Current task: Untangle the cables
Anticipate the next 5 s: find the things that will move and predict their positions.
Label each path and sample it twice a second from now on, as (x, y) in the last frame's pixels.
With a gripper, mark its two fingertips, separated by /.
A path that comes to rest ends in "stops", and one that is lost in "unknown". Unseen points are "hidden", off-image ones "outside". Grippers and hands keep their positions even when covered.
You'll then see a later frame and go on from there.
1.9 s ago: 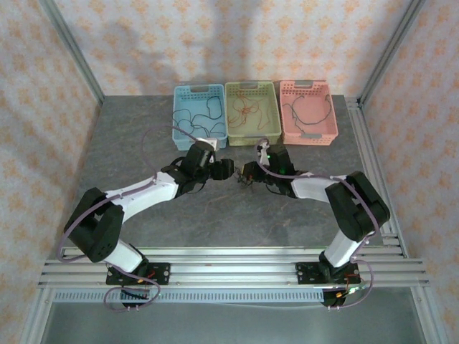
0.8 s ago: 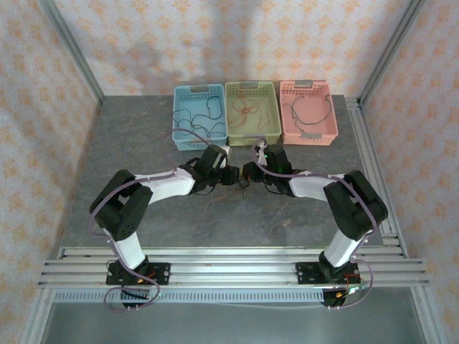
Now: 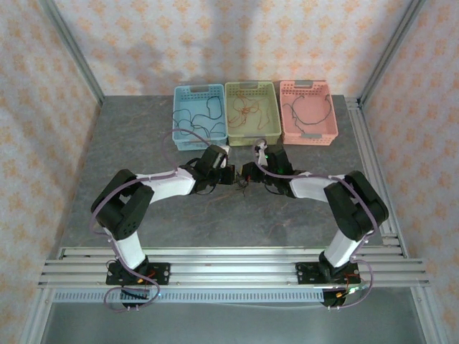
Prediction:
long black cable: (242, 181) (238, 182) (234, 183) (229, 179) (222, 174) (219, 167) (214, 155) (209, 144) (207, 137) (204, 129) (200, 105)
short black cable: (242, 184) (239, 184) (236, 186) (229, 187) (220, 185) (217, 184) stops
robot's left gripper: (233, 173)/(233, 173) (231, 168)/(231, 168) (236, 167)/(236, 167) (222, 158)/(222, 158) (215, 154)/(215, 154) (219, 151)/(219, 151) (212, 142)/(212, 142) (183, 103)/(183, 103) (194, 98)/(194, 98) (199, 98)/(199, 98) (190, 59)/(190, 59)
robot's right gripper: (242, 170)/(242, 170) (251, 159)/(260, 160) (247, 160)/(255, 160) (237, 167)/(245, 166) (219, 186)/(227, 181) (214, 188)/(220, 183) (214, 188)/(218, 183) (214, 190)/(219, 186) (216, 189)/(222, 184) (218, 184)/(226, 179) (220, 182)/(228, 177)

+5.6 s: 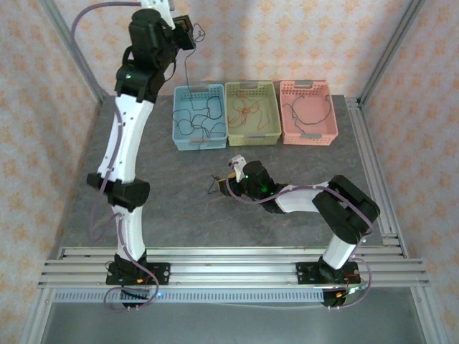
long black cable: (194, 75) (197, 93) (199, 110) (202, 124) stops
short black cable: (216, 185) (216, 185) (216, 185) (216, 185) (216, 185) (218, 184) (220, 183) (223, 180) (224, 176) (222, 172) (224, 170)
robot's left gripper: (184, 18)/(184, 18) (193, 53)/(193, 53) (190, 115)/(203, 112) (164, 90)/(182, 84) (175, 158)/(191, 154) (188, 169)/(203, 166) (198, 174)/(212, 172) (203, 172)/(216, 172) (210, 173)/(222, 174) (208, 174)/(219, 176) (216, 176)/(216, 176)
robot's right gripper: (220, 182)/(229, 177) (220, 182)/(229, 177) (220, 183)/(229, 178) (221, 182)/(230, 177) (220, 182)/(230, 178) (222, 182)/(228, 179) (222, 181)/(227, 179) (227, 180)/(227, 180) (232, 172)/(232, 172) (225, 173)/(225, 173) (227, 173)/(227, 173)

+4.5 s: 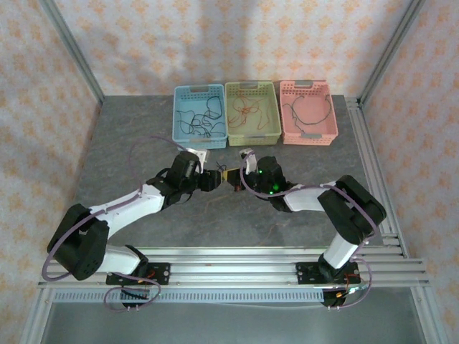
short black cable: (222, 172) (224, 170) (224, 169) (220, 171) (224, 170) (227, 169) (228, 168) (229, 168) (234, 165) (232, 166) (229, 170)
robot's left gripper: (208, 174)/(219, 176) (216, 176)/(216, 176) (217, 172)/(217, 172) (212, 170)/(212, 170) (218, 172)/(218, 172) (220, 172)/(220, 172) (221, 175)/(221, 175) (226, 173)/(226, 173) (225, 171)/(225, 171) (225, 171)/(225, 171) (219, 175)/(219, 175)
robot's right gripper: (225, 173)/(225, 173) (227, 173)/(227, 173) (247, 163)/(261, 159) (229, 173)/(242, 166) (226, 178)/(237, 171) (233, 170)/(240, 167) (240, 167)/(240, 167) (254, 154)/(270, 151) (258, 153)/(273, 150) (270, 158)/(285, 154) (275, 153)/(292, 150)

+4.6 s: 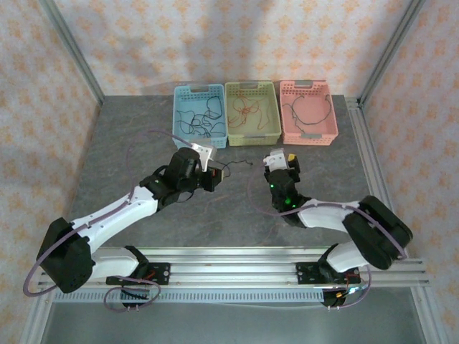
short black cable: (231, 167) (229, 170) (227, 174) (229, 175) (234, 170) (235, 164) (230, 169) (228, 172) (227, 176) (228, 174) (234, 165)
robot's left gripper: (222, 173)/(222, 173) (219, 175)/(219, 175) (219, 177)/(219, 177) (227, 183)/(227, 183) (215, 178)/(231, 184) (209, 170)/(226, 177) (211, 168)/(227, 174) (194, 166)/(209, 163) (209, 164)/(220, 160) (211, 162)/(211, 162) (187, 179)/(192, 178)
robot's right gripper: (276, 158)/(290, 155) (271, 154)/(289, 149) (244, 169)/(260, 158) (244, 178)/(255, 167) (251, 167)/(251, 167) (246, 165)/(246, 165) (238, 172)/(238, 172) (234, 172)/(234, 172) (230, 174)/(230, 174) (235, 174)/(235, 174) (256, 164)/(256, 164)

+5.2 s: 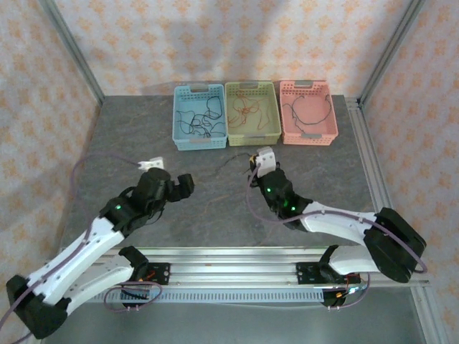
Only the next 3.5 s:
short black cable: (237, 161) (211, 123) (201, 119) stops
robot's left gripper: (162, 183)/(188, 178) (126, 188)/(152, 179) (130, 192)/(156, 183) (131, 191)/(157, 182) (125, 186)/(154, 180) (125, 180)/(152, 175) (136, 161)/(161, 159) (138, 161)/(163, 159)
robot's right gripper: (256, 156)/(256, 156) (240, 120)/(240, 120) (222, 110)/(222, 110) (221, 117)/(237, 117) (290, 155)/(309, 156) (321, 173)/(338, 179) (322, 150)/(344, 159) (314, 156)/(338, 163)

